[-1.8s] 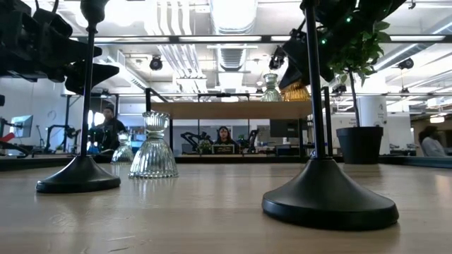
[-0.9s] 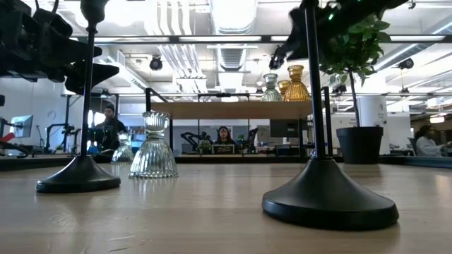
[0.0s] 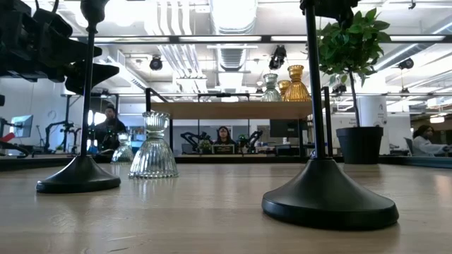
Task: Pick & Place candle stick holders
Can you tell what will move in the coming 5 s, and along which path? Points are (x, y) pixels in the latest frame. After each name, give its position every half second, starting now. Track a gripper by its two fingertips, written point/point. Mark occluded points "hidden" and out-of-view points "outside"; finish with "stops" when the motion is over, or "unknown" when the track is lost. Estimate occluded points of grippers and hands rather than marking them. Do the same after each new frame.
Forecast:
robot's right gripper: (300, 5)/(302, 13) (299, 5)/(300, 12) outside outside outside/(392, 1) outside outside outside (433, 4)/(433, 5) outside outside

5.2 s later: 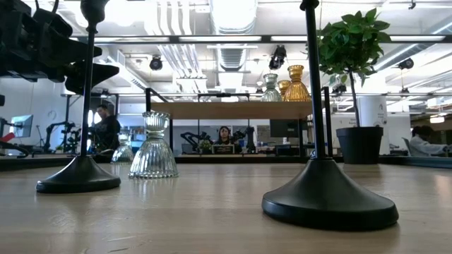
tall black candlestick holder: hidden hidden hidden hidden hidden hidden hidden hidden (350, 39) (234, 30) (218, 47)
robot's right gripper: outside outside outside outside outside outside outside outside outside outside (216, 14)/(216, 14)

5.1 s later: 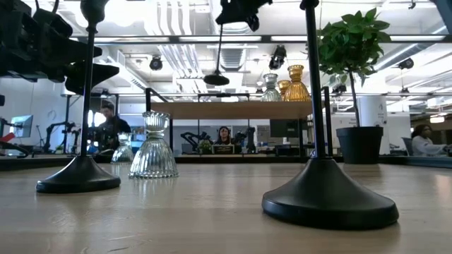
tall black candlestick holder: (220, 49) (234, 66) (245, 71) (247, 70) (248, 71) (249, 71) (252, 71) (255, 71) stops
robot's right gripper: (217, 20)/(217, 21) (229, 48)/(229, 48) (239, 58)/(240, 58) (242, 56)/(242, 56) (241, 56)/(241, 56) (243, 58)/(243, 58) (250, 57)/(250, 57) (251, 63)/(252, 63) (251, 62)/(252, 63) (251, 62)/(254, 65) (258, 58)/(263, 62)

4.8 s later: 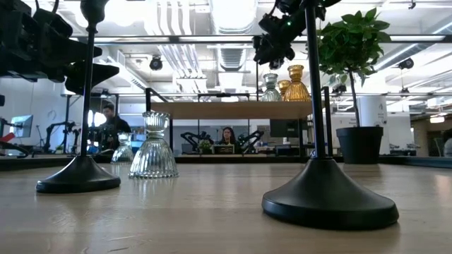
robot's right gripper: (254, 60)/(258, 63) (271, 49)/(274, 53) outside outside (345, 7)/(345, 7) (374, 30)/(374, 30) (380, 36)/(379, 36) (377, 60)/(377, 61) stops

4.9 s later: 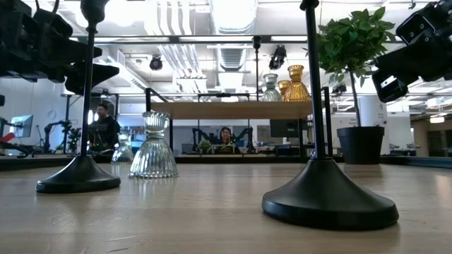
robot's left gripper: (117, 75)/(102, 59) (117, 75)/(102, 59) (117, 71)/(103, 56) (116, 46)/(101, 21) outside outside (120, 0)/outside (120, 33)/(117, 15) (111, 49)/(123, 37) (91, 63)/(109, 59) (85, 83)/(103, 82)

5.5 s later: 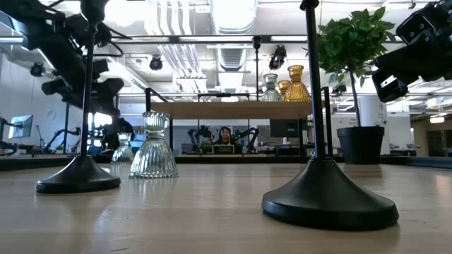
clear ribbed glass candle holder: (124, 149) (124, 149) (124, 149) (124, 149) (124, 149) (124, 149) (126, 149) (127, 144) (130, 123) (147, 89) (163, 56)
robot's left gripper: (93, 112)/(111, 112) (96, 120)/(114, 122) (99, 136)/(118, 135) (109, 136)/(128, 135) (107, 145)/(127, 145) (115, 142)/(134, 141) (120, 147)/(134, 147) (125, 145)/(132, 145) (124, 119)/(131, 119) (127, 81)/(133, 80) (159, 45)/(162, 42)

